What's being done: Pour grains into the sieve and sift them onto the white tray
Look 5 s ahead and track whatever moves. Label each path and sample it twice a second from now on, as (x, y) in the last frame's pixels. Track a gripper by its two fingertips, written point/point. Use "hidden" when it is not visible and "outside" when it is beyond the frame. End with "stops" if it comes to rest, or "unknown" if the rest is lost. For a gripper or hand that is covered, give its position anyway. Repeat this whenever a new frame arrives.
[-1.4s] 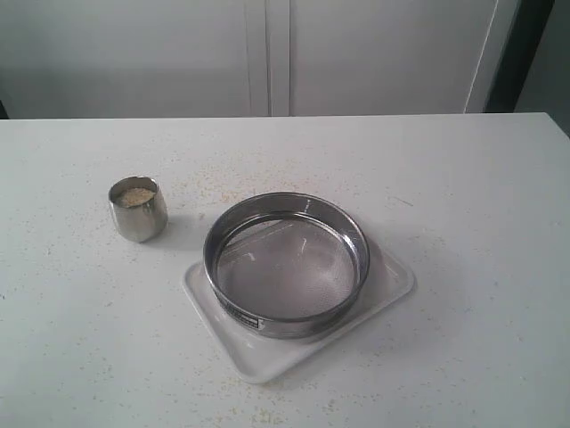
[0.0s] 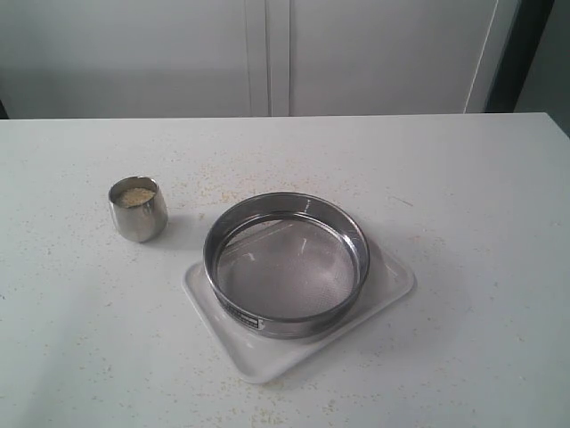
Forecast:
robot's left gripper: outside outside outside outside outside outside (15, 164)/(19, 164) (81, 215)/(84, 216) (73, 200)/(131, 223) (87, 199)/(140, 220) (120, 197)/(167, 219)

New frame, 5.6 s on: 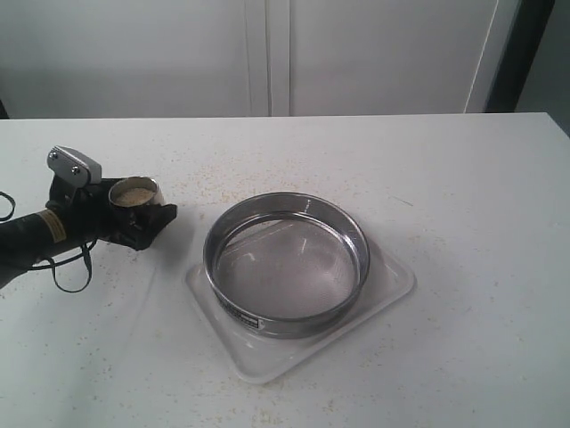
small steel cup: (138, 209) (146, 204) (145, 200) (145, 196) (139, 162) (132, 160) (134, 175) (158, 189) (215, 168) (236, 169) (247, 179)
robot's left gripper: (133, 186)/(178, 206) (146, 188)/(190, 207) (150, 189)/(185, 205) (150, 189)/(185, 205) (145, 145)/(182, 164) (142, 130)/(180, 152) (132, 153)/(171, 181) (164, 183)/(204, 216) (213, 147)/(252, 188) (234, 139)/(264, 190) (250, 149)/(269, 207)

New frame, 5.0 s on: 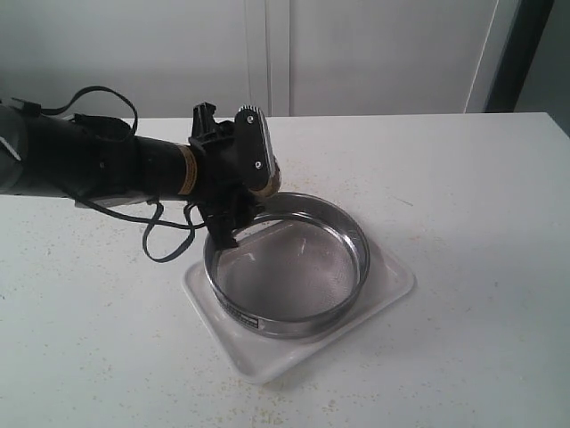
small steel cup: (247, 179) (245, 177) (246, 185) (247, 191) (248, 193) (254, 202) (253, 204) (254, 205) (256, 203) (258, 200) (263, 186)
robot's left gripper: (250, 149)/(269, 207) (248, 151)/(262, 211) (258, 159)/(263, 221) (259, 167)/(261, 228) (260, 167)/(259, 229) (270, 175)/(261, 237) (264, 175)/(252, 236) (268, 176)/(248, 234) (278, 180)/(250, 234) (282, 182)/(248, 233) (294, 164)/(256, 212)

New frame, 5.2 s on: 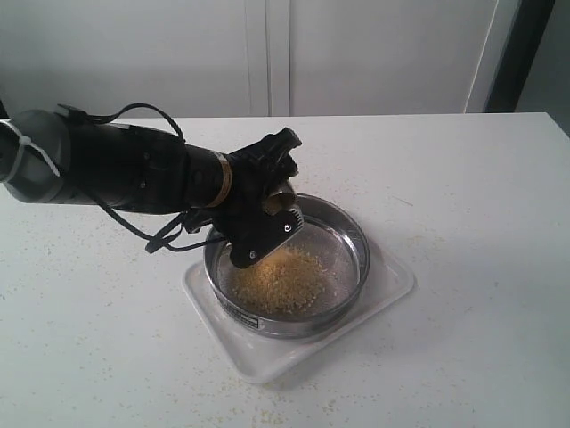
small steel cup: (265, 179) (266, 172) (266, 165) (270, 166) (271, 172) (263, 160) (251, 143) (125, 171) (104, 257) (128, 284) (137, 316)
robot's left gripper: (297, 163)/(257, 209) (301, 167)/(255, 205) (303, 152)/(250, 182) (313, 151)/(259, 180) (311, 152)/(261, 190) (296, 146)/(284, 213) (234, 113)/(272, 167) (113, 152)/(172, 181) (94, 230)/(154, 255) (130, 260)/(182, 289) (139, 294)/(187, 324)

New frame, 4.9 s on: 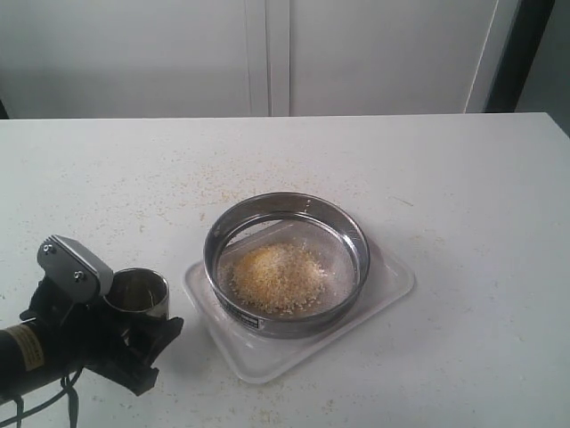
small steel cup: (136, 313) (141, 321) (144, 323) (142, 324) (138, 330) (133, 334) stops
robot's left gripper: (137, 289)/(186, 319) (142, 297)/(189, 329) (148, 301)/(194, 335) (142, 301)/(198, 344) (141, 290)/(199, 333) (130, 265)/(192, 308) (112, 253)/(169, 286) (98, 258)/(101, 259) (2, 265)/(6, 266) outside outside

